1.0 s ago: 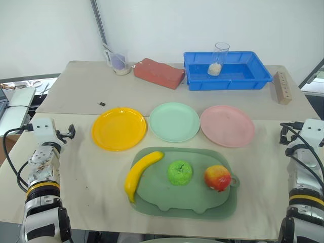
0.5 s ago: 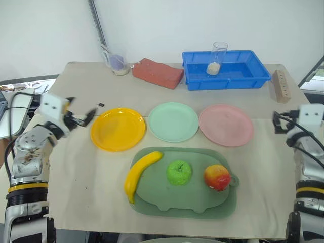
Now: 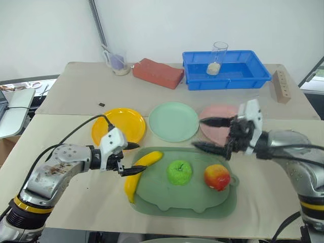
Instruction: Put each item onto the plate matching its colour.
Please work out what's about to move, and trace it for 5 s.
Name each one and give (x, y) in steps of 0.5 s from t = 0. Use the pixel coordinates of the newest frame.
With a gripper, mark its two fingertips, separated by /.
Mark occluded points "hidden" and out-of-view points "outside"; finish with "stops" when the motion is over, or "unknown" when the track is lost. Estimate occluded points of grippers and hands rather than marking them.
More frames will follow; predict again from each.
yellow banana: (139, 172) (138, 171) (127, 127) (119, 128) (115, 129) stops
green apple: (180, 173) (180, 173) (180, 173) (180, 173) (180, 173) (178, 170) (177, 167) (175, 137) (179, 119) (180, 111) (180, 111)
left gripper: (147, 167)/(140, 146) (146, 170)/(143, 156) (134, 125)/(127, 118) (126, 120)/(114, 110) (131, 129)/(121, 110) (140, 149)/(135, 125) (148, 170)/(149, 140) (154, 146)/(147, 121) (156, 142)/(147, 119) (159, 167)/(160, 138) (164, 183)/(170, 150)
right gripper: (191, 143)/(199, 121) (178, 167)/(182, 139) (173, 154)/(178, 126) (175, 152)/(182, 127) (180, 157)/(185, 134) (178, 164)/(183, 143) (177, 170)/(180, 152) (179, 140)/(185, 124) (186, 121)/(196, 104) (217, 168)/(219, 143) (217, 189)/(218, 164)

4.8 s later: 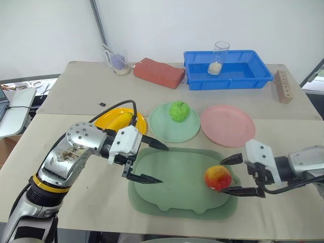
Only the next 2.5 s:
red-yellow pomegranate: (218, 178) (220, 179) (222, 132) (224, 121) stops
left gripper: (163, 182)/(169, 149) (165, 184)/(172, 152) (180, 145)/(176, 115) (182, 130)/(173, 106) (125, 97)/(106, 88) (70, 111)/(44, 109)
right gripper: (219, 190)/(220, 163) (215, 186)/(216, 167) (215, 134)/(226, 120) (219, 123)/(234, 113) (248, 103)/(271, 99) (277, 119)/(302, 117)

